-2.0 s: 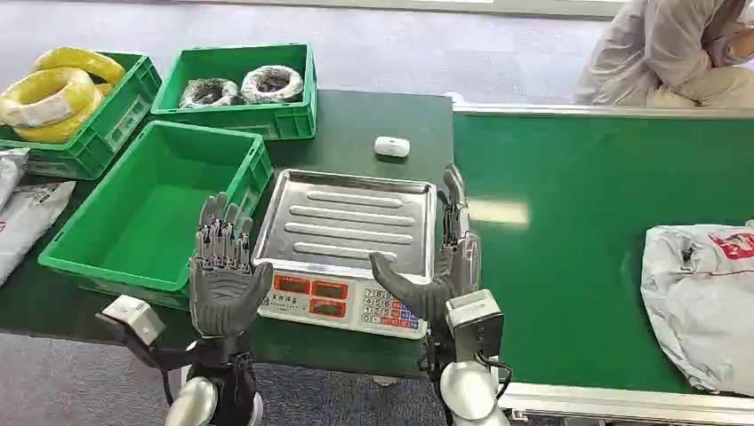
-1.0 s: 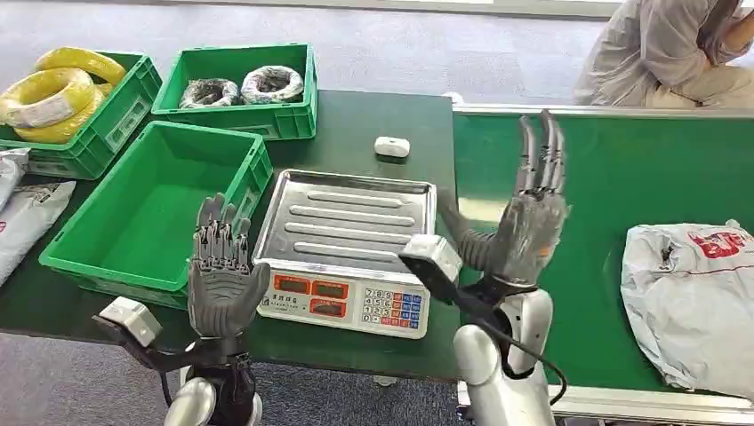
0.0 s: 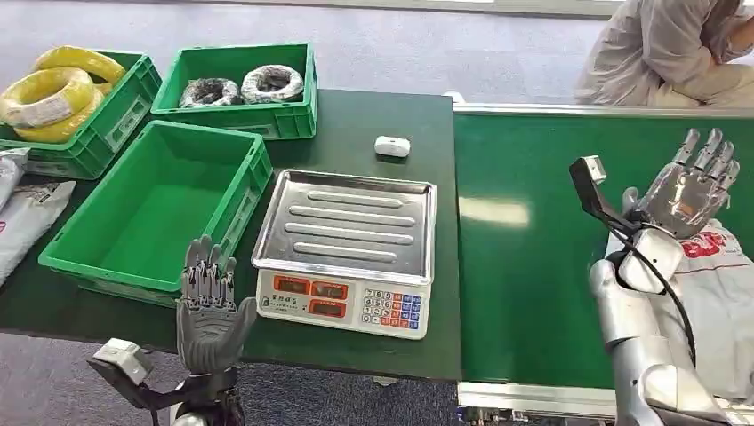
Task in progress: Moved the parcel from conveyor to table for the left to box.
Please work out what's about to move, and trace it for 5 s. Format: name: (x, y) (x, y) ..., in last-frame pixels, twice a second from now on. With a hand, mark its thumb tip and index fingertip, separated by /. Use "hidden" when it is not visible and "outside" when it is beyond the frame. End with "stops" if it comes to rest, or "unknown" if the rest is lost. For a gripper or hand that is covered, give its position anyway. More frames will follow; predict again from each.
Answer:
large white plastic parcel with red and black print: (690, 308) (682, 308) (674, 309) (665, 309) (658, 309) (651, 308) (645, 308) (639, 308) (632, 295) (626, 250) (573, 221)
left robot hand: (250, 300)/(231, 259) (245, 307)/(224, 267) (236, 313)/(213, 275) (227, 316)/(203, 280) (234, 310)/(210, 274) (238, 306)/(215, 270) (233, 307)/(210, 271) (228, 307)/(205, 271) (220, 308)/(196, 274) (209, 306)/(185, 273) (215, 296)/(191, 264)
right robot hand: (630, 191)/(693, 131) (598, 251)/(626, 211) (591, 255)/(635, 208) (610, 234)/(664, 182) (575, 269)/(607, 219) (546, 296)/(560, 248) (543, 289)/(558, 248) (540, 282)/(555, 248) (545, 263)/(561, 235) (569, 214)/(583, 190) (522, 191)/(533, 167)

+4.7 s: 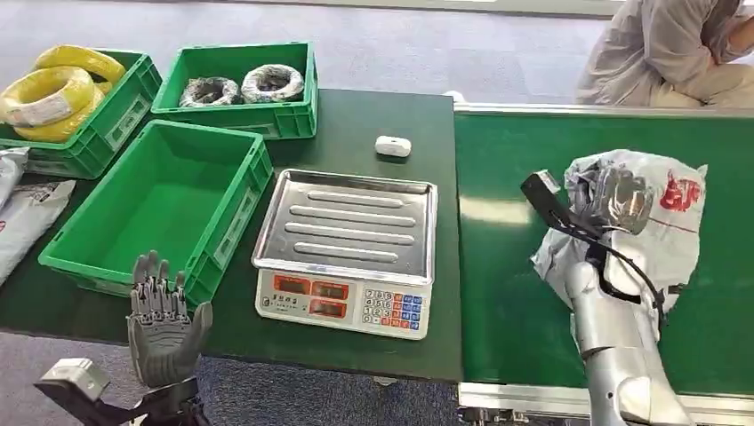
large white plastic parcel with red and black print: (624, 232) (539, 213) (454, 195) (369, 177) (370, 180) (385, 189) (439, 217) stops
left robot hand: (205, 305)/(180, 273) (221, 290)/(198, 258) (237, 275)/(216, 243) (253, 260)/(233, 228) (241, 259)/(220, 232) (233, 257)/(209, 233) (234, 256)/(209, 230) (232, 262)/(206, 237) (229, 271)/(203, 245) (231, 274)/(208, 247) (235, 281)/(211, 254)
right robot hand: (578, 194)/(593, 172) (484, 189)/(493, 164) (389, 184)/(393, 157) (295, 179)/(293, 149) (320, 175)/(345, 112) (374, 168)/(456, 79) (535, 181)/(740, 102) (603, 209)/(743, 157) (573, 134)/(687, 91) (557, 155)/(616, 127) (558, 191)/(601, 142)

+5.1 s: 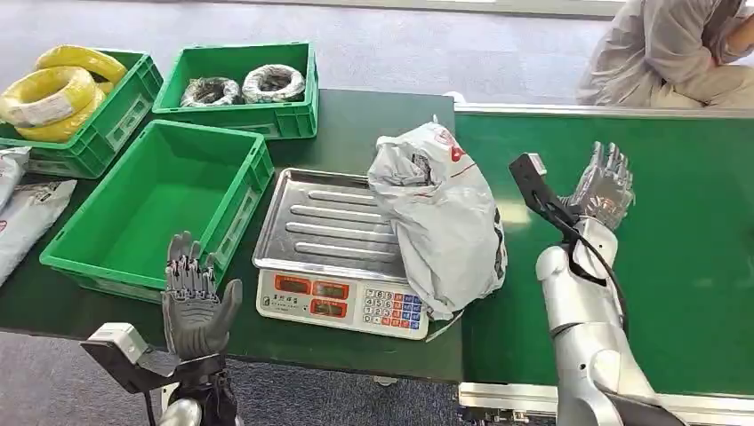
large white plastic parcel with red and black print: (439, 219) (431, 227) (423, 236) (416, 242) (418, 242) (421, 241) (421, 241) (421, 241) (421, 241) (410, 253) (414, 236)
narrow white plastic parcel with red print: hidden hidden hidden (751, 261) (750, 270) (749, 280) (747, 285) (745, 290) (741, 293) (734, 294) (727, 295)
left robot hand: (236, 282)/(212, 255) (231, 292)/(207, 263) (227, 301)/(202, 271) (224, 309)/(198, 278) (224, 310)/(200, 280) (230, 309)/(206, 279) (249, 305)/(224, 275) (264, 301)/(239, 272) (259, 305)/(235, 271) (261, 300)/(238, 264) (255, 301)/(231, 265)
right robot hand: (558, 198)/(598, 145) (515, 207)/(537, 164) (471, 216)/(476, 183) (442, 218)/(439, 188) (471, 189)/(493, 138) (504, 172)/(542, 106) (485, 209)/(497, 153) (467, 237)/(461, 189) (452, 232)/(453, 176) (419, 250)/(412, 189) (424, 224)/(421, 174)

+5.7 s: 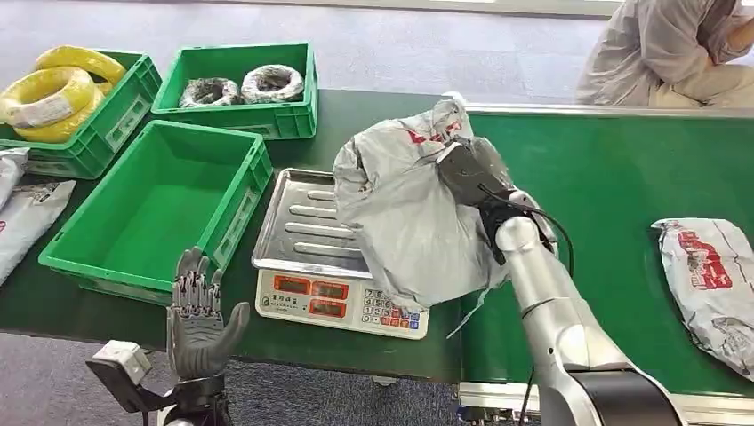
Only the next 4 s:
large white plastic parcel with red and black print: (424, 202) (454, 139) (395, 155) (379, 169) (380, 197) (382, 210) stops
narrow white plastic parcel with red print: (718, 297) (707, 298) (700, 299) (691, 299) (683, 299) (675, 299) (669, 299) (661, 299) (655, 299)
left robot hand: (244, 305)/(218, 271) (256, 301)/(232, 268) (270, 290)/(249, 255) (268, 286)/(246, 252) (262, 281)/(240, 249) (248, 272)/(214, 240) (216, 202)/(112, 140) (274, 115)/(183, 12) (375, 115)/(383, 13)
right robot hand: (445, 168)/(456, 141) (469, 94)/(478, 74) (385, 112)/(390, 86) (367, 126)/(379, 89) (366, 123)/(394, 46) (405, 104)/(482, 12) (551, 156)/(684, 54) (558, 222)/(663, 116) (528, 234)/(593, 113)

